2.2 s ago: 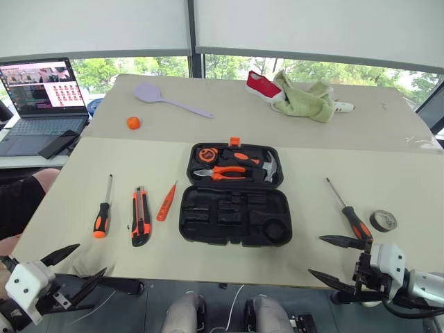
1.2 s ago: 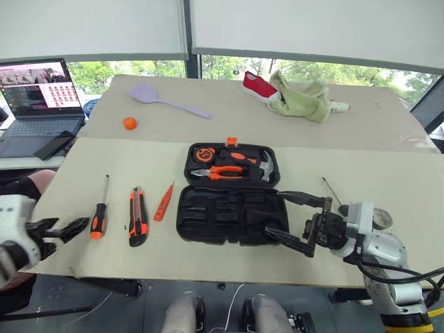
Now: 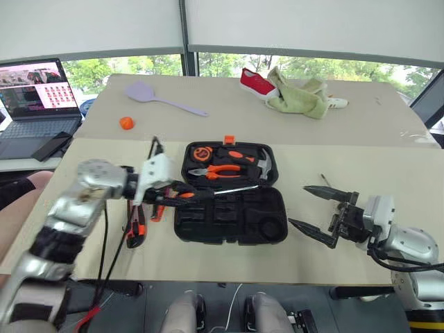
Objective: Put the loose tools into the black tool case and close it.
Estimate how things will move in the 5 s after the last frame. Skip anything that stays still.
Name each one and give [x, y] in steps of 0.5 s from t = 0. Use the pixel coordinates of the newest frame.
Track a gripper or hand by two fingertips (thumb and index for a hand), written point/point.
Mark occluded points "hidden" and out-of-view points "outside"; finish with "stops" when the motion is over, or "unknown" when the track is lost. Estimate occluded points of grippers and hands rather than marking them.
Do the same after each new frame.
black and orange flathead screwdriver: [208, 194] [217, 193] stops
black and orange Phillips screwdriver: [352, 216] [352, 216] [352, 216] [352, 216] [352, 216] [352, 216] [352, 216] [352, 216] [352, 216] [348, 217] [314, 211]
left gripper: [197, 190]/[195, 200] [209, 190]/[207, 199] [221, 188]/[220, 194] [226, 188]/[226, 193] [230, 186]/[229, 190] [232, 186]/[232, 190] [204, 177]/[210, 196] [153, 199]/[165, 229] [172, 215]/[179, 251] [194, 215]/[198, 255] [185, 214]/[192, 251]
right gripper: [303, 187]/[288, 219] [312, 192]/[293, 224] [306, 193]/[288, 223] [304, 194]/[286, 223] [304, 196]/[285, 224] [306, 198]/[287, 227] [337, 207]/[314, 233] [387, 236]/[359, 256] [380, 217]/[357, 236] [359, 218]/[349, 228] [322, 213]/[317, 221]
human hand on the left: outside [32, 283]/[28, 295] [34, 286]/[30, 297] [42, 280]/[36, 291] [31, 283]/[40, 285] [26, 290]/[41, 292] [33, 295]/[39, 303] outside [33, 298]/[32, 308] [35, 298]/[36, 308] outside

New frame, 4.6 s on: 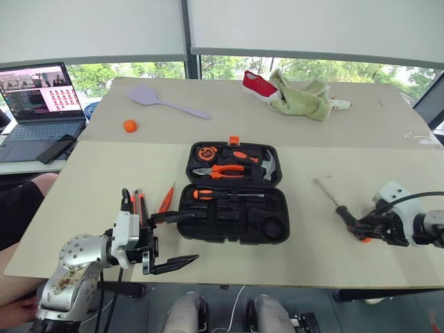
black and orange Phillips screwdriver: [348, 217] [305, 210] [263, 202] [247, 201] [244, 203] [247, 203] stops
left gripper: [196, 215]/[200, 255] [182, 214]/[191, 250] [168, 213]/[181, 245] [163, 213]/[178, 244] [164, 214]/[180, 245] [162, 214]/[178, 245] [157, 212]/[176, 241] [54, 239]/[86, 255] [91, 211]/[120, 222] [134, 196]/[155, 204] [158, 198]/[173, 203]
right gripper: [356, 221]/[348, 229] [313, 211]/[309, 219] [271, 200]/[270, 209] [255, 197]/[256, 207] [251, 185]/[258, 213] [237, 197]/[237, 200] [232, 198]/[233, 201] [284, 180]/[280, 204] [287, 179]/[283, 211] [285, 178]/[281, 214] [283, 180]/[278, 216]
human hand on the left: [36, 298]/[37, 308] outside outside [32, 301]/[29, 310] [30, 304]/[27, 312] [32, 301]/[29, 310] [28, 304]/[24, 314] outside [33, 284]/[35, 307] outside [25, 301]/[24, 311]

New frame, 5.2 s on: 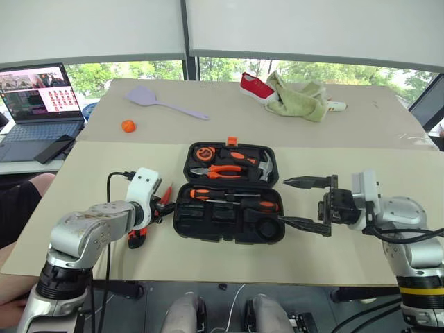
orange voltage tester pen: [162, 204] [154, 186] [180, 191] [207, 205] [209, 207] stops
left gripper: [161, 200]/[176, 205] [152, 182]/[160, 185] [177, 188]/[181, 194] [203, 203]/[201, 210] [208, 202]/[207, 208] [214, 200]/[213, 205] [216, 200]/[215, 205] [216, 203]/[215, 207] [214, 198]/[214, 201] [212, 207]/[212, 211] [216, 204]/[215, 207]
right gripper: [283, 182]/[278, 217] [284, 182]/[279, 218] [290, 184]/[283, 220] [294, 187]/[287, 223] [294, 188]/[287, 223] [294, 189]/[287, 224] [293, 188]/[286, 223] [293, 188]/[285, 222] [290, 189]/[282, 222] stops
human hand on the left: [25, 301]/[24, 311] [25, 300]/[23, 310] outside outside outside [33, 296]/[39, 302] stops

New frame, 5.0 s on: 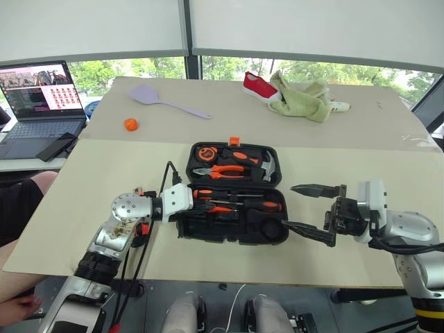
orange and black utility knife: [138, 218] [138, 218] [138, 218] [138, 218] [138, 218] [138, 218] [138, 218] [138, 218] [139, 212] [177, 202] [216, 225]
left gripper: [216, 204]/[215, 207] [217, 206]/[216, 209] [217, 204]/[216, 207] [218, 200]/[218, 204] [200, 196]/[199, 199] [174, 197]/[178, 200] [151, 209]/[166, 209] [129, 220]/[154, 219] [132, 214]/[149, 214] [173, 197]/[175, 217] [211, 219]/[207, 234]
right gripper: [290, 188]/[281, 221] [290, 188]/[281, 221] [290, 188]/[281, 221] [289, 187]/[280, 220] [291, 186]/[281, 219] [294, 188]/[286, 222] [291, 190]/[285, 224] [288, 192]/[284, 227] [284, 194]/[280, 230] [295, 199]/[291, 236] [305, 206]/[298, 242]
human hand on the left: [35, 295]/[42, 301] [35, 295]/[42, 301] [35, 295]/[42, 301] [35, 297]/[42, 303] [34, 299]/[40, 305] outside outside outside [33, 296]/[33, 307] outside outside

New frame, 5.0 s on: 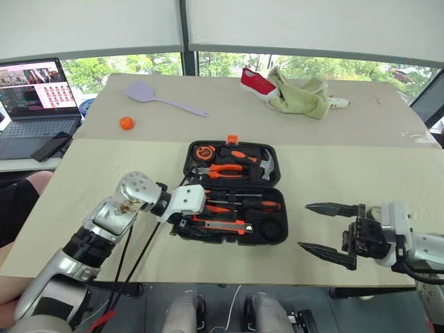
roll of black electrical tape: [381, 219] [381, 219] [381, 219] [381, 219] [381, 219] [381, 219] [381, 219] [381, 219] [325, 205] [277, 231] [276, 229]
left gripper: [211, 219]/[207, 234] [212, 219]/[209, 233] [219, 217]/[217, 222] [209, 207]/[210, 222] [199, 198]/[202, 223] [167, 208]/[172, 240] [209, 205]/[212, 243] [226, 217]/[228, 259] [216, 207]/[221, 246] [203, 216]/[206, 254] [203, 217]/[208, 256]
right gripper: [305, 206]/[298, 242] [306, 206]/[298, 241] [311, 206]/[302, 240] [344, 217]/[328, 247] [376, 229]/[355, 254] [429, 268]/[400, 288] [393, 216]/[375, 236] [377, 218]/[367, 229] [325, 207]/[321, 215] [275, 234]/[271, 243] [273, 228]/[271, 240]
human hand on the left: outside outside [33, 296]/[31, 306] [36, 296]/[37, 304] [38, 296]/[43, 303] outside [37, 299]/[44, 305] [36, 300]/[43, 305] [33, 303]/[40, 309] [35, 299]/[42, 305] [35, 298]/[42, 304]

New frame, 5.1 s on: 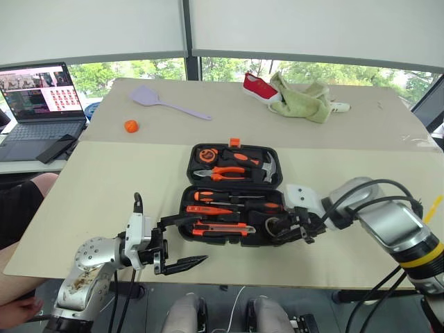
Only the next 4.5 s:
black and orange flathead screwdriver: [220, 197] [220, 197] [218, 198] [224, 212] [226, 216] [226, 216] [224, 213] [216, 211] hidden hidden
black and orange Phillips screwdriver: [254, 207] [254, 207] [252, 209] [260, 223] [264, 228] [264, 227] [261, 224] [252, 221] hidden hidden
orange voltage tester pen: [208, 210] [208, 210] [206, 211] [211, 227] [214, 232] [214, 232] [212, 228] [204, 225] hidden hidden
orange and black utility knife: [219, 229] [219, 229] [215, 230] [222, 248] [226, 254] [226, 253] [224, 249] [214, 245] hidden hidden
roll of black electrical tape: [276, 228] [275, 230] [271, 234] [282, 252] [287, 257] [287, 256] [285, 251] [274, 247] hidden hidden
black tool case: [234, 197] [234, 197] [231, 198] [239, 212] [242, 216] [242, 216] [240, 211] [232, 204] [224, 222] [222, 236]
left gripper: [203, 217]/[208, 256] [176, 185]/[187, 206] [186, 182]/[188, 188] [189, 193]/[191, 196] [192, 187]/[194, 190] [199, 175]/[199, 179] [198, 170]/[198, 173] [182, 165]/[182, 169] [147, 194]/[156, 205] [156, 196]/[162, 203]
right gripper: [272, 227]/[271, 240] [282, 196]/[285, 210] [281, 197]/[282, 203] [291, 208]/[291, 212] [292, 196]/[292, 199] [287, 177]/[287, 181] [284, 170]/[284, 174] [285, 168]/[284, 172] [293, 207]/[291, 229] [286, 259]/[286, 274]
human hand on the left: [35, 298]/[42, 304] [36, 296]/[40, 304] [33, 300]/[39, 306] [33, 299]/[39, 305] [33, 300]/[39, 305] [32, 300]/[39, 305] [32, 301]/[38, 306] [30, 306]/[36, 312] outside [31, 303]/[33, 311]

